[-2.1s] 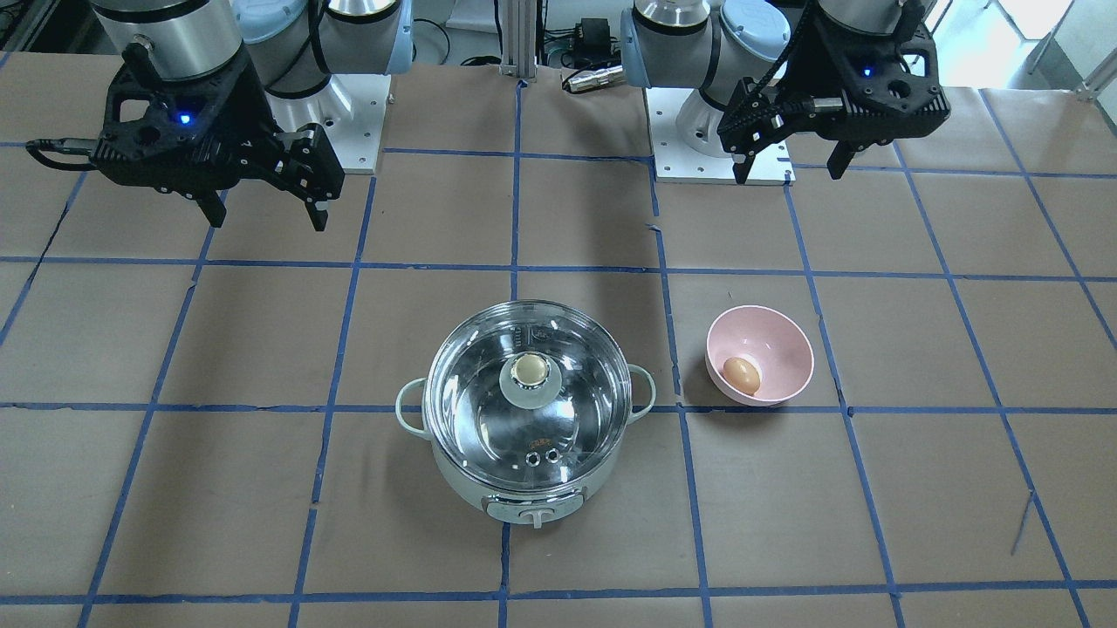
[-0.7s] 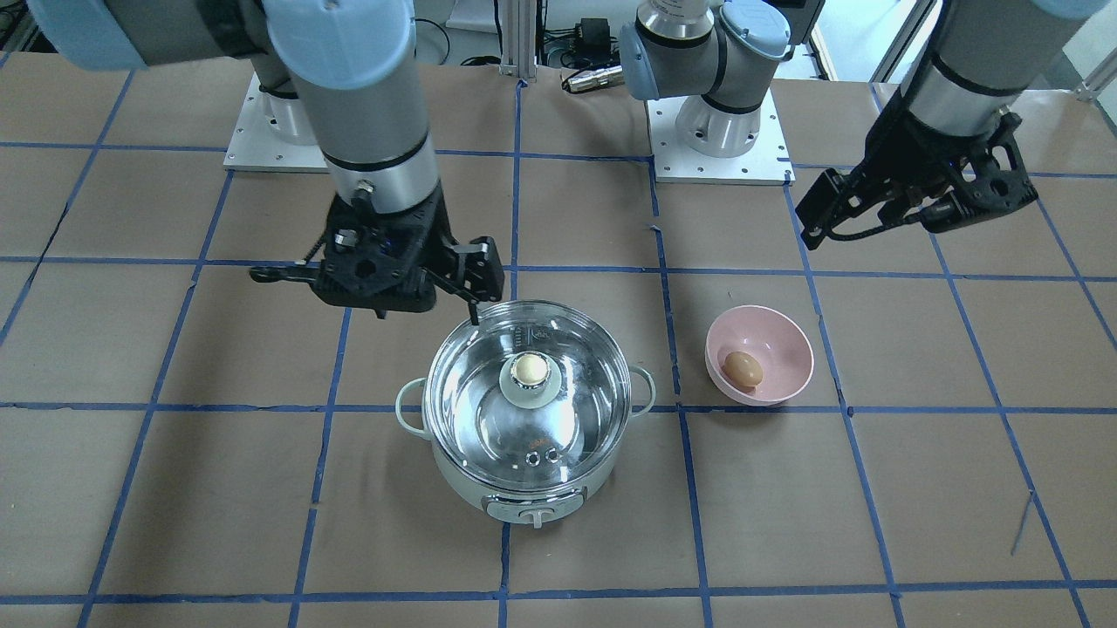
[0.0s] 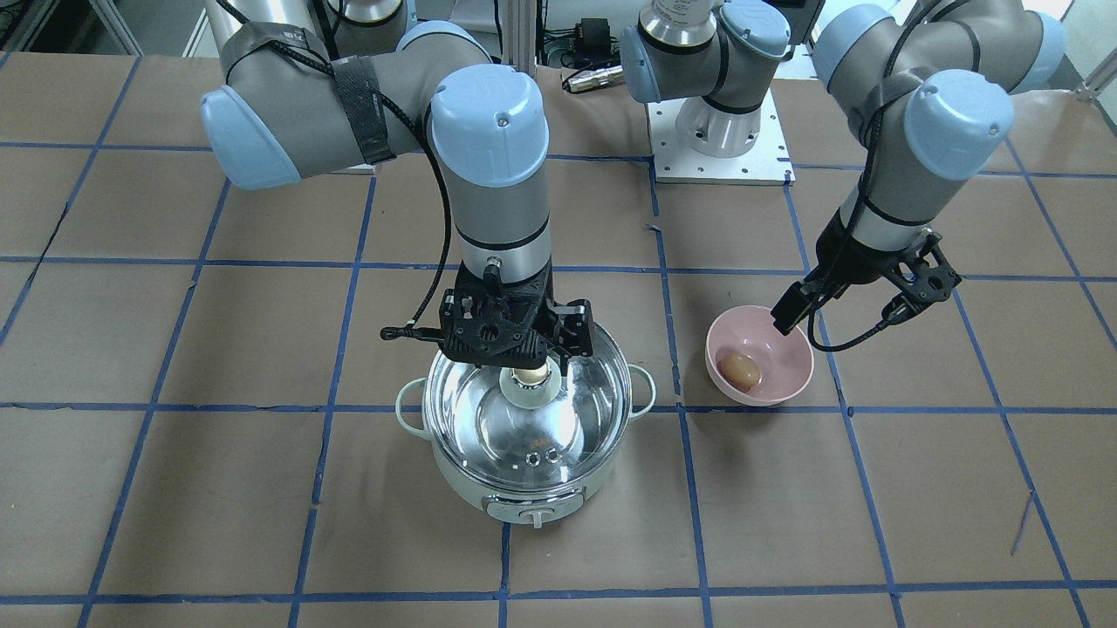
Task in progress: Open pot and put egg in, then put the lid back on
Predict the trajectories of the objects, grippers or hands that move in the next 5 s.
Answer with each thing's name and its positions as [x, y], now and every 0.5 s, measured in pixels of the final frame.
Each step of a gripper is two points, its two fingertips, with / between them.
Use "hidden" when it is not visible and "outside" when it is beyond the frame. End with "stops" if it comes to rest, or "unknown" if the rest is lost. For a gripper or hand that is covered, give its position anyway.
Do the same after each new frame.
glass pot lid: [527, 392] [527, 392] [527, 392] [527, 392] [527, 392] [527, 392] [527, 392] [521, 394] [492, 383] [396, 333] [301, 283]
robot's left gripper: [828, 296]/[781, 328] [797, 317]/[756, 350] [778, 325]/[740, 357] [774, 327]/[739, 361] [771, 332]/[738, 367] [767, 336]/[736, 372] [765, 339]/[733, 376] stops
robot's right gripper: [559, 375]/[482, 366] [555, 376]/[479, 368] [568, 392]/[492, 386] [565, 376]/[492, 373] [564, 376]/[494, 375] [561, 380]/[498, 379] [556, 383]/[507, 382] [549, 381]/[507, 381] [522, 375]/[477, 374] [392, 299]/[344, 295] [313, 257]/[262, 257]

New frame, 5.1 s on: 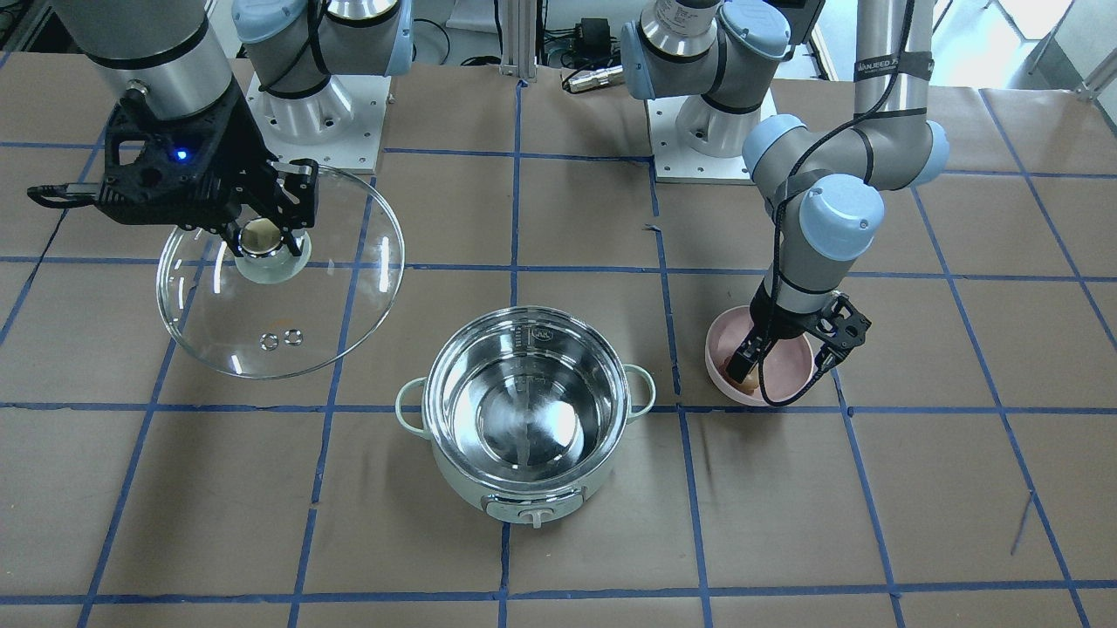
glass pot lid: [279, 272] [267, 272] [255, 272] stops
brown egg: [740, 373] [742, 372] [743, 372] [743, 372] [746, 369] [748, 367] [750, 365] [692, 376] [629, 388] [577, 399] [580, 406]
robot's left gripper: [763, 345]/[734, 379] [759, 350]/[736, 377] [754, 356]/[739, 373] [753, 357]/[739, 374] [755, 358]/[740, 375] [764, 361]/[749, 378] [754, 353]/[736, 371] [686, 354]/[661, 367] [608, 372]/[579, 381] [585, 385]/[556, 393] [589, 389]/[561, 398]
robot's right gripper: [300, 253]/[249, 253] [269, 251]/[217, 251] stops

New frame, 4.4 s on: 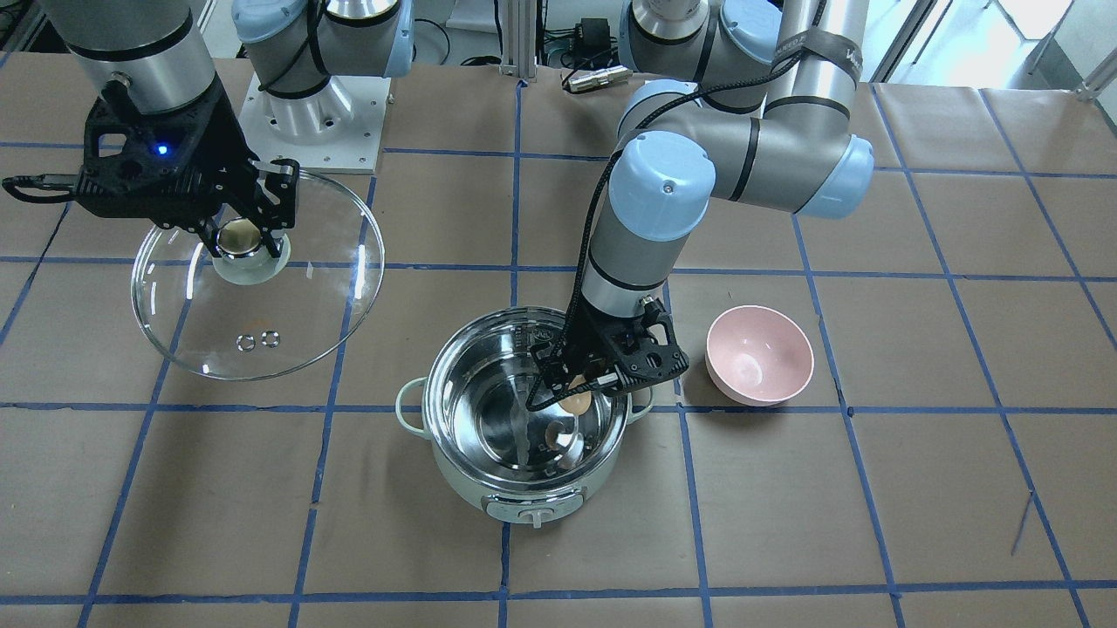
glass pot lid: [257, 274] [257, 274] [258, 274] [260, 275] [283, 288] [413, 355] [467, 381] [515, 404] [521, 402] stops
robot's left gripper: [587, 384]/[558, 393] [587, 388]/[558, 397] [602, 390]/[565, 401] [652, 381]/[603, 393] [779, 285]/[720, 296] [834, 183]/[751, 195] [828, 158]/[743, 166] [851, 167]/[762, 169] [848, 179]/[760, 180] [846, 177]/[758, 178] [853, 171]/[766, 172]
robot's right gripper: [274, 253]/[222, 253] [274, 252]/[222, 252] [275, 253]/[223, 252] [275, 254]/[224, 253] [290, 260]/[239, 259] [433, 336]/[386, 334] [516, 381]/[472, 379] [536, 393]/[493, 391] [541, 390]/[499, 389] stops

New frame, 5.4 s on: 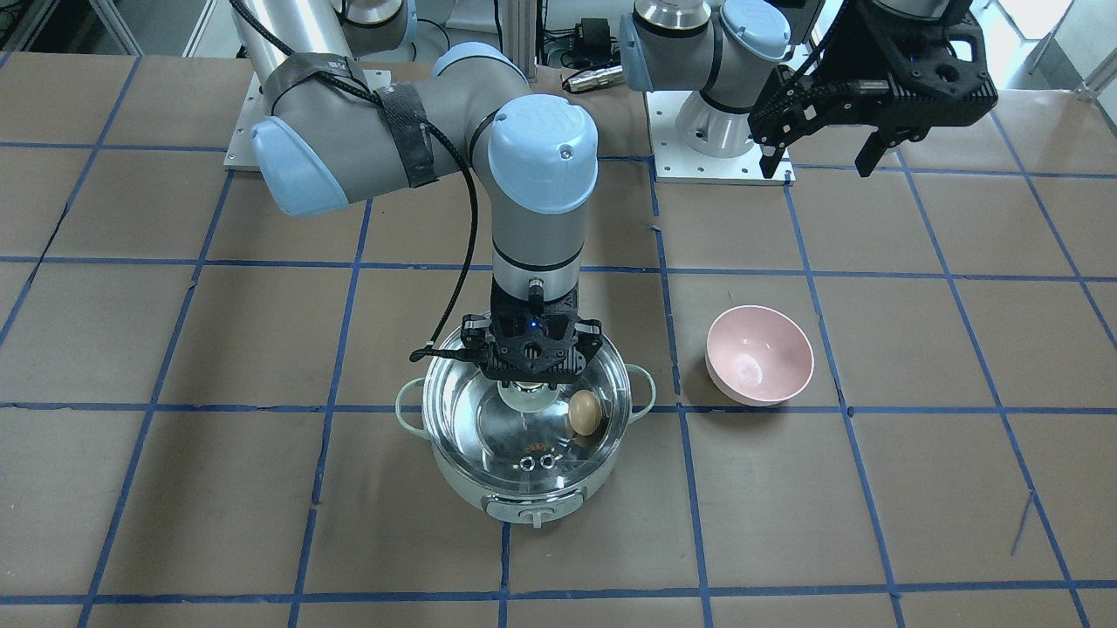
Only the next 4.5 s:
robot's right gripper: [548, 388]/[506, 385] [546, 386]/[505, 384] [547, 385]/[505, 383] [547, 384]/[506, 382] [546, 384]/[504, 383] [558, 371]/[480, 370] [458, 326]/[371, 321] [305, 237]/[214, 232] [294, 213]/[203, 208] [297, 212]/[203, 208]

